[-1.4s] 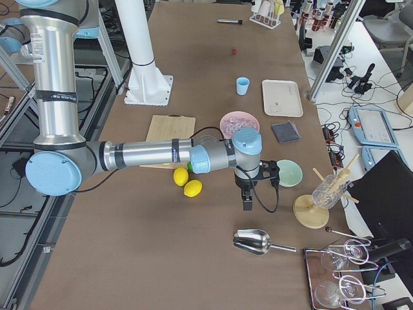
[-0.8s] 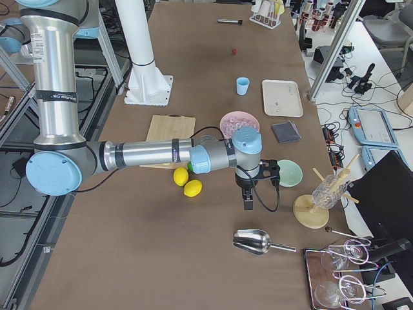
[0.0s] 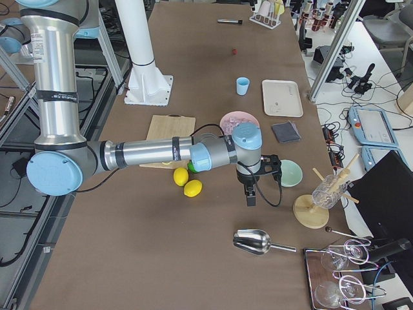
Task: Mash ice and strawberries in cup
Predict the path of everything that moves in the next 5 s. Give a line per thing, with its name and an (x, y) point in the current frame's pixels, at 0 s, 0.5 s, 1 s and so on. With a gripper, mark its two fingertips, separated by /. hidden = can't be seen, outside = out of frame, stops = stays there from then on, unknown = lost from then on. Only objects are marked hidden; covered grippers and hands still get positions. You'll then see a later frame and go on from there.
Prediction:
robot's right gripper: (248, 183)/(251, 204) (250, 179)/(253, 200) (264, 138)/(268, 157) (257, 109)/(260, 125) (242, 109)/(247, 121) (236, 115)/(243, 126) (235, 119)/(244, 129) (236, 120)/(245, 130) (237, 121)/(246, 131) (237, 123)/(244, 131) (237, 124)/(244, 131)

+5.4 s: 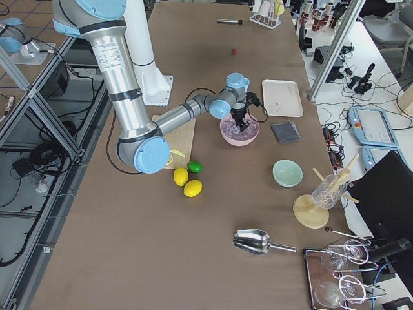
clear ice cube: (244, 129) (245, 117) (246, 104) (244, 91) (241, 83) (242, 82) (243, 80) (243, 80) (243, 81) (242, 82) hidden
robot's right gripper: (239, 127)/(242, 131) (239, 126)/(242, 129) (243, 112)/(245, 115) (241, 88)/(243, 91) (237, 77)/(238, 80) (239, 74)/(239, 77) (242, 76)/(243, 79) (243, 78)/(244, 81) (242, 79)/(243, 82) (242, 80)/(242, 83) (240, 77)/(242, 84)

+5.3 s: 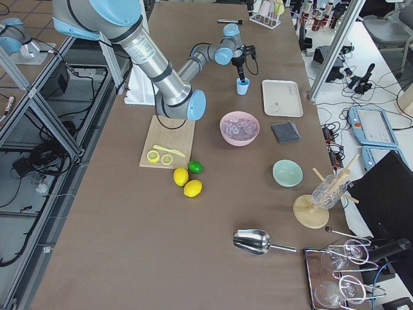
robot's right gripper: (243, 73)/(245, 81) (252, 75)/(254, 84) (248, 97)/(251, 107) (239, 106)/(244, 116) (231, 115)/(234, 125) (227, 119)/(230, 129) (227, 123)/(229, 133) stops

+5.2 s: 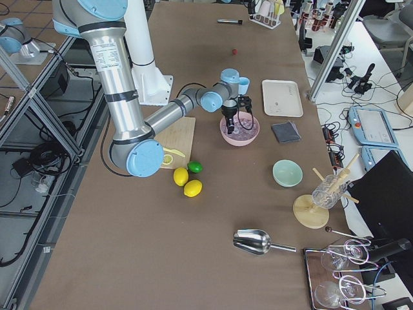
clear ice cube: (230, 132) (230, 132) (231, 127) (233, 115) (235, 104) (238, 93) (243, 85) (243, 81) stops
robot's right gripper: (228, 127)/(230, 133) (229, 128)/(230, 133) (229, 128)/(230, 131) (229, 126)/(230, 130) (233, 111)/(234, 114) (237, 85)/(237, 88) (242, 78)/(242, 80) stops

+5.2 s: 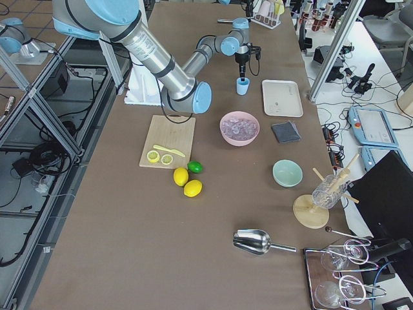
robot's right gripper: (243, 79)/(243, 81) (243, 77)/(243, 82) (249, 75)/(249, 81) (252, 93)/(252, 101) (250, 107)/(247, 116) (250, 116)/(243, 125) (245, 119)/(237, 128) (241, 122)/(232, 130) (236, 126)/(227, 133) (238, 127)/(230, 134) (242, 123)/(235, 131)

